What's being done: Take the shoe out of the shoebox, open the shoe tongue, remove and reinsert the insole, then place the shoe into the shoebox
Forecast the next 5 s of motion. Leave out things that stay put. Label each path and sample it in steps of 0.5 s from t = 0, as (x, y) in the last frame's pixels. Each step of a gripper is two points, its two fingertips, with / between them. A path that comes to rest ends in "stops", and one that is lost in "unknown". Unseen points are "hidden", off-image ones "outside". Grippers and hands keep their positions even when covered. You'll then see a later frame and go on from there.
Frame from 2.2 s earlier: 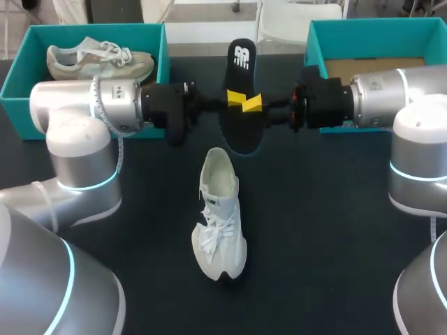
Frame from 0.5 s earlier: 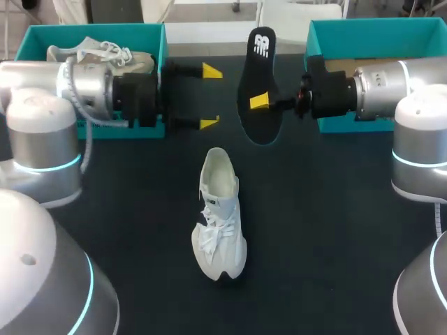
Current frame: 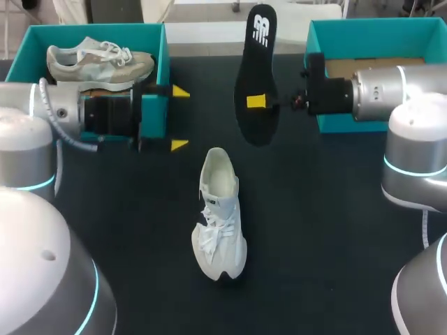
black insole: (257, 79) (256, 75) (251, 81) (237, 92) (221, 102) (216, 112) (214, 118) (215, 128) (215, 139) (215, 146) (214, 152)
robot's left gripper: (188, 101)/(187, 141) (184, 112)/(181, 151) (183, 115)/(180, 154) (174, 145)/(172, 182) (174, 154)/(170, 188) (183, 158)/(180, 193) (193, 158)/(191, 192) (199, 161)/(197, 194) stops
robot's right gripper: (247, 106)/(247, 106) (245, 103)/(245, 103) (245, 103)/(245, 103) (224, 125)/(224, 125) (213, 127)/(214, 127) (207, 142)/(208, 141) (205, 145)/(206, 144) (207, 157)/(208, 156) (207, 166)/(207, 166) (206, 181)/(207, 180) (205, 178)/(206, 177)

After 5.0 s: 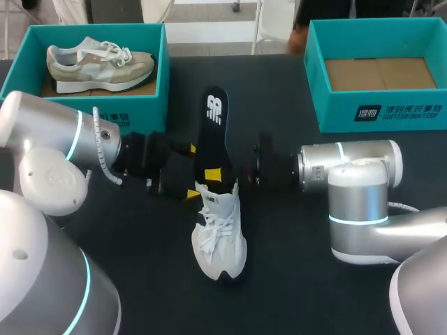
black insole: (214, 152) (217, 160) (219, 168) (220, 169) (218, 173) (218, 180) (219, 179) (218, 191) (217, 193) (219, 194) (217, 207)
robot's right gripper: (205, 178)/(206, 177) (203, 170)/(204, 168) (208, 186)/(208, 186) (207, 183)/(208, 181) (211, 176)/(211, 175) (207, 190)/(207, 190) (211, 174)/(212, 173) (211, 184)/(211, 184) (205, 184)/(207, 184) (210, 172)/(210, 172) (206, 189)/(207, 189)

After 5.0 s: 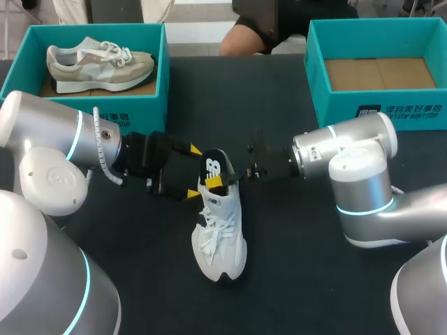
robot's left gripper: (200, 161)/(198, 195) (200, 161)/(198, 195) (200, 161)/(198, 195) (200, 161)/(198, 195) (200, 161)/(198, 195) (200, 161)/(198, 195) (194, 157)/(191, 191) (170, 137)/(163, 171) (160, 129)/(153, 163) stops
robot's right gripper: (206, 189)/(207, 189) (207, 178)/(208, 177) (210, 178)/(210, 178) (205, 183)/(205, 183) (201, 170)/(203, 169) (210, 143)/(213, 143) (220, 147)/(220, 147) (219, 156)/(219, 156) (220, 164)/(220, 164) (218, 167)/(218, 167) (215, 162)/(215, 162)

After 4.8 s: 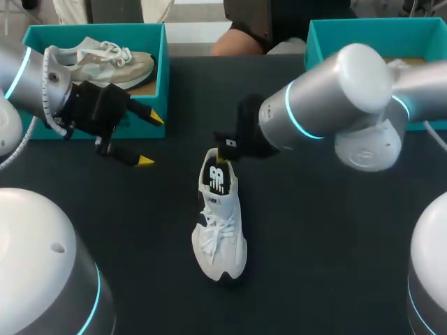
robot's right gripper: (217, 162)/(217, 162) (214, 164)/(214, 164) (214, 174)/(214, 174) (215, 189)/(215, 189) (214, 186)/(214, 186) (216, 178)/(216, 178) (209, 186)/(209, 186) (216, 193)/(216, 193) (207, 198)/(223, 197) (195, 203)/(232, 200) (195, 198)/(234, 194)

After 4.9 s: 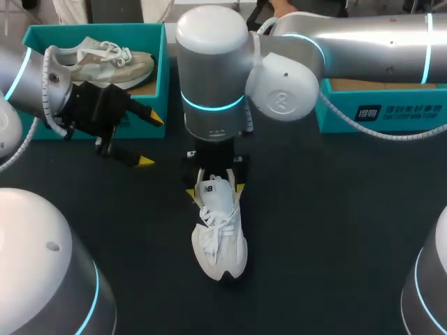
robot's right gripper: (195, 197)/(234, 193) (193, 206)/(235, 204) (203, 205)/(221, 204) (208, 193)/(223, 191) (206, 198)/(222, 197) (206, 195)/(220, 193) (213, 189)/(229, 186) (216, 188)/(228, 186) (201, 169)/(229, 154) (202, 162)/(232, 141) (209, 155)/(222, 128)

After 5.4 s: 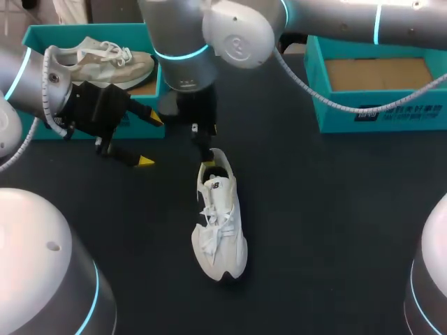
black insole: (219, 217) (219, 217) (210, 214) (217, 190) (231, 158) (247, 122) (293, 101) (338, 80) (372, 68) (398, 63) (423, 58)
white sneaker: (219, 216) (219, 216) (209, 214) (217, 189) (231, 157) (247, 121) (293, 101) (339, 80) (373, 68) (397, 63) (422, 57)
robot's right gripper: (211, 167)/(213, 140) (217, 176)/(219, 154) (220, 172)/(221, 167) (223, 156)/(224, 152) (237, 103)/(238, 98) (246, 69)/(247, 64) (246, 67)/(247, 61) (313, 43)/(313, 38) (380, 26)/(380, 21) (383, 26)/(384, 21) (432, 24)/(433, 20)

